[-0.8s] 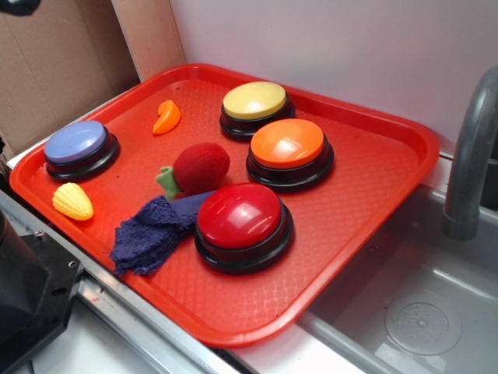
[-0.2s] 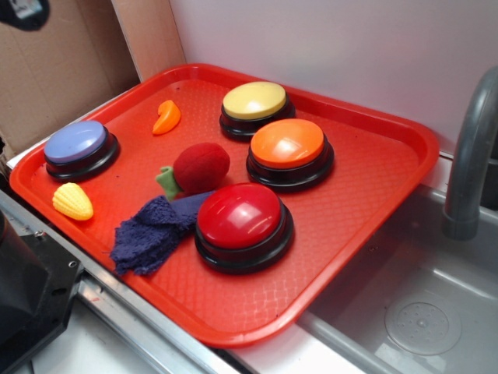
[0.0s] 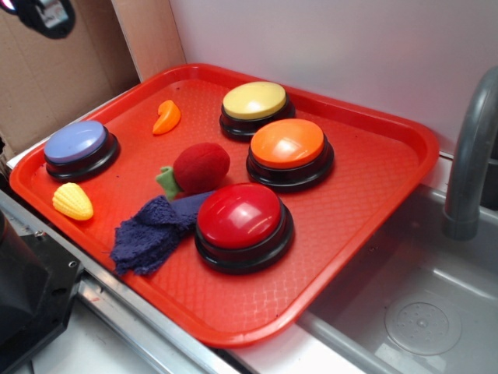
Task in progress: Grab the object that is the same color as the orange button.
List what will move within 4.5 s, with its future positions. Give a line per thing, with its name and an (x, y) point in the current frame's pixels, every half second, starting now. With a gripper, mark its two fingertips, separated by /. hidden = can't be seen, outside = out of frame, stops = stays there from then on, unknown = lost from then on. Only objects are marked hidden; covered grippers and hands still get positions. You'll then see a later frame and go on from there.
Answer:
orange toy pepper slice: (167, 118) (167, 118) (167, 118) (167, 118) (167, 118) (166, 118) (165, 117) (163, 116) (156, 98) (148, 74)
robot's right gripper: (26, 13)/(61, 29) (80, 33)/(119, 52) (120, 67)/(160, 80) (135, 92)/(176, 104) (140, 107)/(179, 117) (149, 117)/(187, 127) (158, 118)/(183, 124) (159, 118)/(179, 122) (154, 110)/(175, 113) (149, 74)/(171, 78)

